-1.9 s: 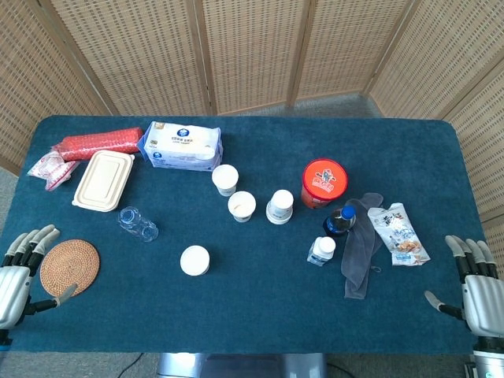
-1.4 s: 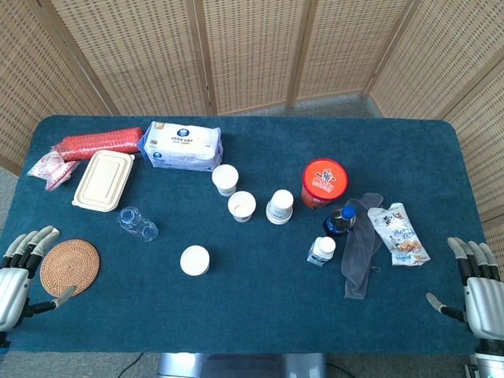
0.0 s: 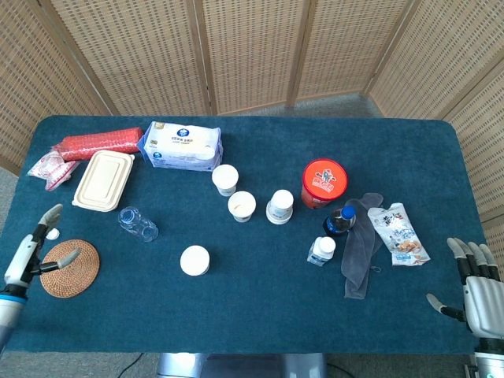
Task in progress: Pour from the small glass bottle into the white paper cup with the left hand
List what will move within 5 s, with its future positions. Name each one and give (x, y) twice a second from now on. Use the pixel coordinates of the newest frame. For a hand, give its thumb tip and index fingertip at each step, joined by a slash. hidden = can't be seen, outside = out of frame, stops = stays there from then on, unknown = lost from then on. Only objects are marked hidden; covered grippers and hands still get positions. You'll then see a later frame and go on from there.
small clear bottle: (139, 224) (139, 224) (139, 224) (139, 224) (141, 224) (135, 218) (129, 218) (137, 218) (145, 218) (143, 214) (140, 210)
left robot hand: (80, 250)/(61, 206) (105, 245)/(93, 202) (129, 242)/(120, 201) (143, 239)/(138, 200) (150, 234)/(155, 210) (143, 227)/(149, 208) (135, 228)/(145, 211) (141, 230)/(152, 211) (148, 230)/(160, 210) (146, 227)/(159, 206) (142, 223)/(156, 203)
right robot hand: (428, 295)/(449, 239) (431, 296)/(452, 240) (435, 296)/(457, 240) (440, 298)/(465, 242) (444, 300)/(471, 244) (447, 301)/(474, 245) (445, 300)/(473, 245) (448, 302)/(478, 246) (452, 303)/(482, 248) (449, 302)/(480, 248) (446, 301)/(476, 245)

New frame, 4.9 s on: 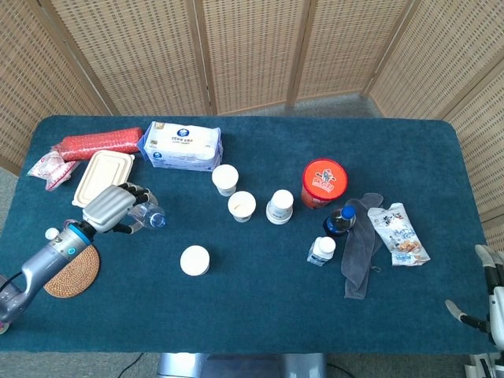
small clear bottle: (140, 210) (140, 211) (143, 214) (147, 218) (152, 220) (157, 220) (161, 221) (164, 221) stops
left robot hand: (143, 224)/(157, 203) (142, 224)/(157, 203) (145, 226)/(160, 206) (148, 230)/(164, 211) (151, 231)/(167, 213) (156, 231)/(173, 213) (158, 232)/(175, 215) (160, 231)/(178, 216) (163, 230)/(182, 217) stops
right robot hand: (446, 301)/(476, 246) (445, 300)/(475, 245) (447, 301)/(476, 246) (447, 301)/(477, 246) (448, 302)/(478, 247) (450, 302)/(481, 248) (450, 303)/(482, 248) (451, 303)/(483, 249) (452, 302)/(485, 249) stops

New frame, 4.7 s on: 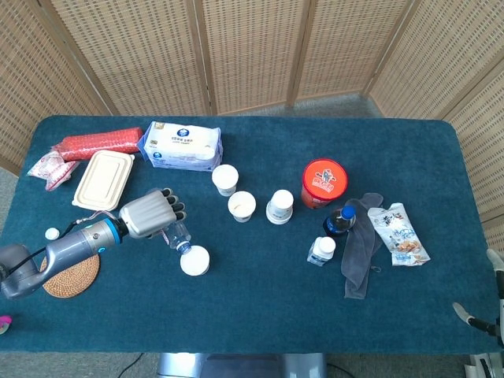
small clear bottle: (169, 220) (167, 219) (167, 218) (168, 217) (169, 216) (170, 216) (172, 218) (170, 222) (159, 218) (147, 211) (139, 208)
left robot hand: (164, 229)/(184, 217) (163, 228)/(184, 218) (164, 228)/(185, 218) (165, 227)/(187, 219) (165, 226)/(187, 218) (166, 226)/(187, 219) (169, 228)/(190, 220) (167, 233)/(185, 217) (163, 230)/(176, 211) (155, 222)/(165, 206) (147, 215)/(157, 202)
right robot hand: (454, 303)/(487, 250) (454, 304)/(488, 251) (455, 305)/(490, 252) (457, 305)/(491, 253) (458, 306)/(492, 254) (458, 306)/(493, 254) (459, 306)/(495, 255) (455, 304)/(489, 253) (450, 303)/(483, 249) (445, 301)/(476, 247) (444, 302)/(476, 247)

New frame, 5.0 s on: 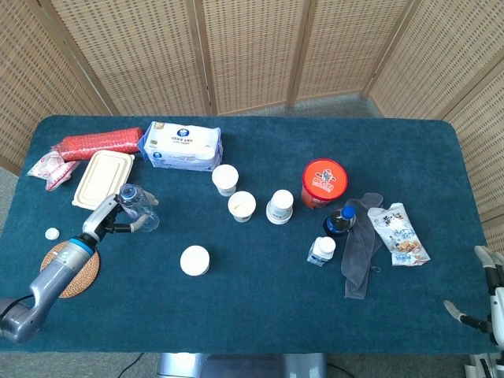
small clear bottle: (139, 208) (151, 211) (162, 214) (167, 218) (165, 219) (165, 219) (164, 220) stops
left robot hand: (147, 215)/(157, 202) (160, 218)/(169, 206) (169, 223)/(179, 210) (174, 227)/(183, 213) (172, 228)/(182, 212) (172, 229)/(181, 209) (172, 229)/(179, 204) (171, 230)/(174, 197) (171, 233)/(172, 197) (163, 234)/(164, 196) (148, 235)/(150, 195)
right robot hand: (444, 302)/(476, 247) (451, 302)/(484, 248) (455, 303)/(490, 249) (458, 303)/(495, 250) (458, 303)/(494, 250) (458, 303)/(494, 250) (458, 303)/(494, 250) (457, 304)/(494, 250) (457, 303)/(494, 250) (455, 303)/(491, 249) (453, 302)/(488, 247)

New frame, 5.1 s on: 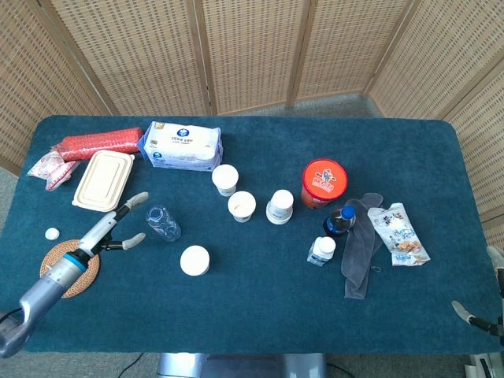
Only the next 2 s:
left robot hand: (145, 235)/(147, 195) (109, 243)/(110, 198) (77, 253)/(76, 206) (60, 269)/(50, 222) (58, 268)/(43, 222)
right robot hand: (453, 302)/(487, 246) (450, 299)/(482, 244) (449, 297)/(477, 241) (455, 291)/(480, 236) (451, 289)/(476, 235)

